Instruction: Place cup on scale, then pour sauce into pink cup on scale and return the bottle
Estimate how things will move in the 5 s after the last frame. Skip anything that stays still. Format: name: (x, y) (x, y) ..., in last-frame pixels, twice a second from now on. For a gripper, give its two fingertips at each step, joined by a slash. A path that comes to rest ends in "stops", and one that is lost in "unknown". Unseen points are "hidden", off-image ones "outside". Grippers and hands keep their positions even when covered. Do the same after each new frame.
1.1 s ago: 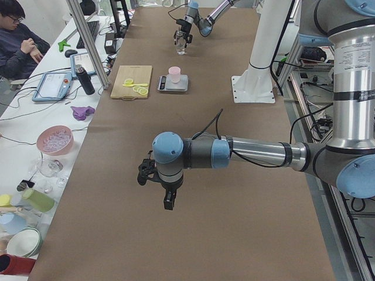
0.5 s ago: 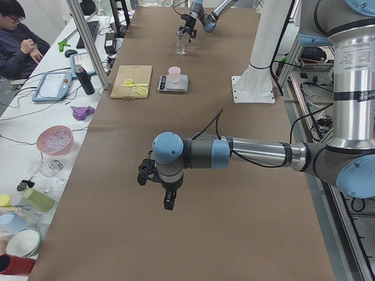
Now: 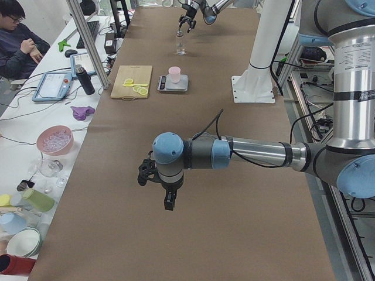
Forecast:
robot's right gripper: (188, 34)/(180, 30) (187, 26)/(182, 21) (182, 19)/(182, 15) (178, 13)/(179, 9) (181, 5)/(182, 0) (191, 5)/outside stops

